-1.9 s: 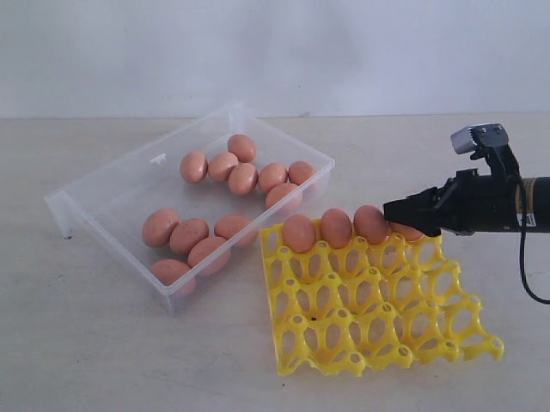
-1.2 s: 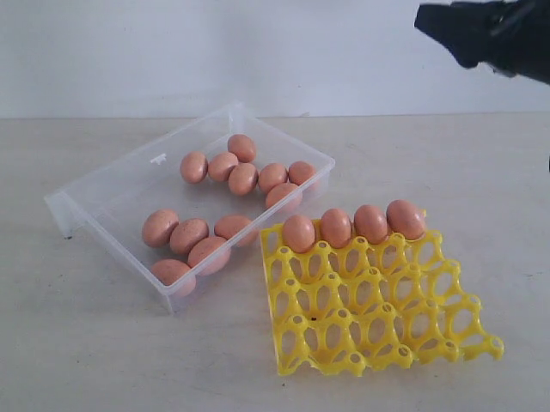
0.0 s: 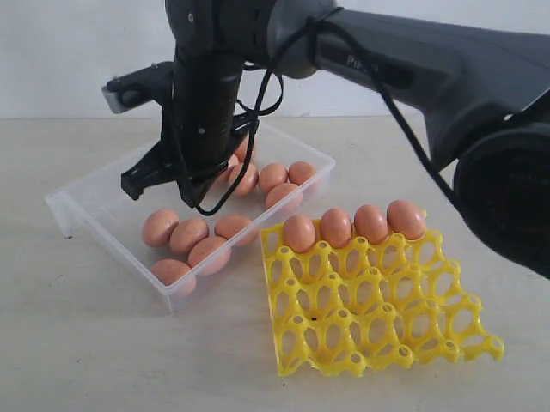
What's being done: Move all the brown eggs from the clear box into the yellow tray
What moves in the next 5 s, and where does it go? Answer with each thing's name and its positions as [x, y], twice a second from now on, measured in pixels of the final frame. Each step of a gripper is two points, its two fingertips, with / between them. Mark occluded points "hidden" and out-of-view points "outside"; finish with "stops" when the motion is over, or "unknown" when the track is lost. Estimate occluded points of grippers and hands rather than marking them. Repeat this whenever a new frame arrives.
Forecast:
brown egg: [235, 230] [237, 227] [238, 223] [194, 148] [138, 55] hidden hidden hidden hidden [316, 39] [285, 188]
robot's right gripper: [184, 198]/[185, 198] [214, 224]/[239, 190] [221, 245]/[247, 213] [230, 237]/[254, 214] [151, 92]/[190, 81] outside outside [203, 3]/outside [311, 46]/[352, 40] outside [247, 206]/[266, 202]

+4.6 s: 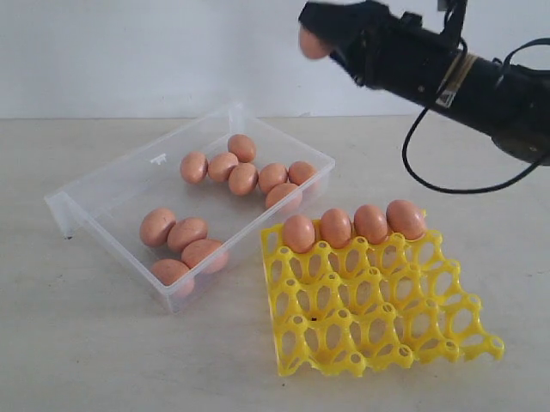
brown egg: [316, 39] [278, 225] hidden hidden hidden [306, 263] stops
robot's right gripper: [298, 11]/[310, 31] [247, 218]/[269, 212] [267, 233]/[293, 221] [264, 252]/[290, 232] [274, 249]/[302, 232] [273, 250]/[306, 231] [269, 234]/[303, 217] outside [184, 183]/[185, 183] [129, 210]/[169, 190] [125, 210]/[168, 205]

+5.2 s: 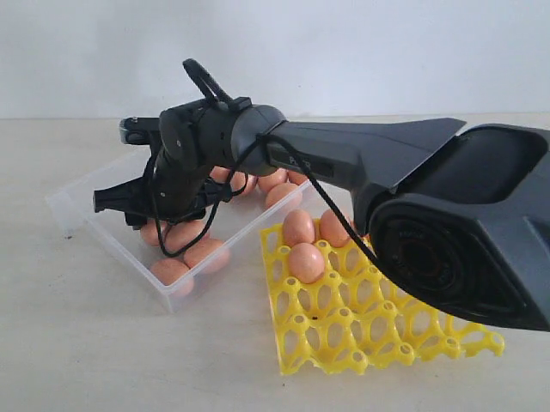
brown egg: [157, 227] [155, 226] [183, 176] [239, 168] [374, 178] [364, 258] [345, 256] stops
robot's right gripper: [129, 222]/[170, 218] [127, 216]/[163, 213] [149, 158]/[184, 146] [209, 117]/[242, 111] [349, 144]/[361, 148] [326, 237]/[346, 220] [339, 206]/[339, 206] [309, 141]/[309, 141] outside [216, 175]/[216, 175] [137, 185]/[137, 185]

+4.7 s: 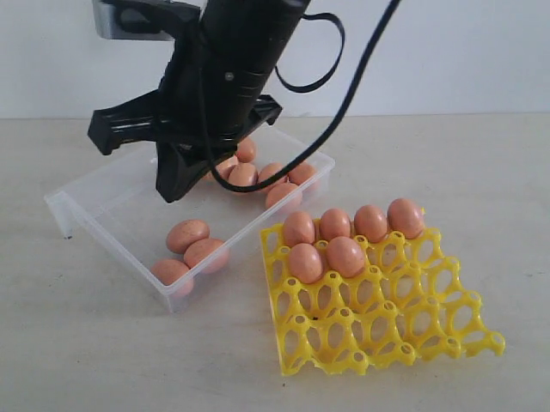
brown egg: [187, 236] [187, 236] [187, 236] [187, 236] [187, 236] [186, 233] [186, 231] hidden hidden [402, 53] [397, 155]
robot's right gripper: [161, 190]/[161, 190] [141, 167]/[141, 167] [173, 235]/[175, 234] [154, 225]/[162, 182] [168, 260]/[176, 218] [166, 256]/[184, 222] [151, 232]/[182, 208] [90, 143]/[136, 136] [195, 123]/[244, 117] outside [353, 173]/[367, 172]

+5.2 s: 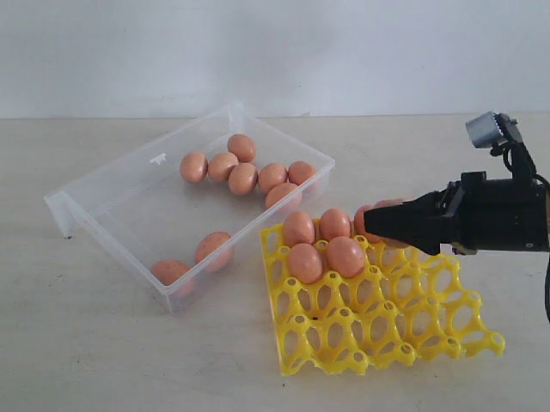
brown egg: [393, 223] [385, 231] [376, 239] [373, 240] [372, 245] [380, 251] stops
robot's right gripper: [363, 224]/[384, 216] [365, 230]/[388, 226] [345, 243]/[368, 236] [348, 237]/[372, 230] [344, 225]/[367, 219] [368, 122]/[394, 122] outside [248, 112]/[248, 112] [185, 145]/[190, 144] [153, 123]/[195, 124] [204, 151]/[242, 157]

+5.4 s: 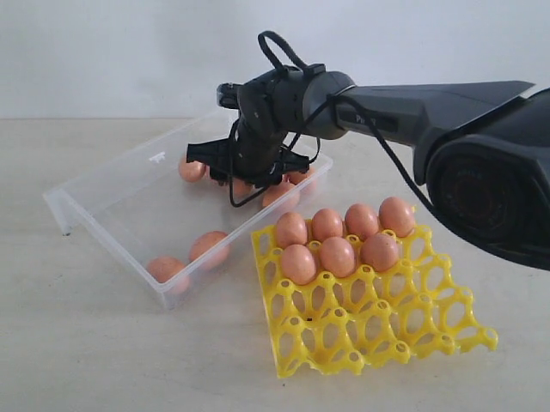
brown egg: [396, 216] [396, 216] [396, 216] [396, 216] [396, 216] [396, 216] [396, 216] [396, 216] [396, 216] [383, 216] [376, 215]
brown egg: [298, 264] [298, 264] [298, 264] [298, 264] [298, 264] [298, 264] [298, 264] [298, 264] [298, 264] [289, 269] [283, 272]
brown egg: [337, 257] [337, 257] [337, 257] [337, 257] [337, 257] [337, 257] [337, 257] [337, 257] [337, 257] [328, 259] [322, 261]
brown egg: [380, 251] [380, 251] [380, 251] [380, 251] [380, 251] [380, 251] [380, 251] [380, 251] [380, 251] [367, 251] [359, 251]
brown egg: [192, 167] hidden hidden hidden hidden hidden hidden [418, 229] [414, 238] [401, 239] [394, 239]
yellow egg tray: [361, 294] [361, 294] [361, 294] [361, 294] [361, 294] [361, 294] [361, 294] [361, 294] [361, 294] [352, 296] [346, 298]
robot's right gripper: [219, 179]/[256, 182] [222, 185]/[253, 187] [191, 173]/[223, 161] [124, 123]/[165, 100] [431, 89]/[477, 85] outside [402, 178]/[412, 174] [401, 235]/[413, 230] [399, 243]/[415, 236] [376, 249]/[393, 240] [374, 248]/[395, 240]

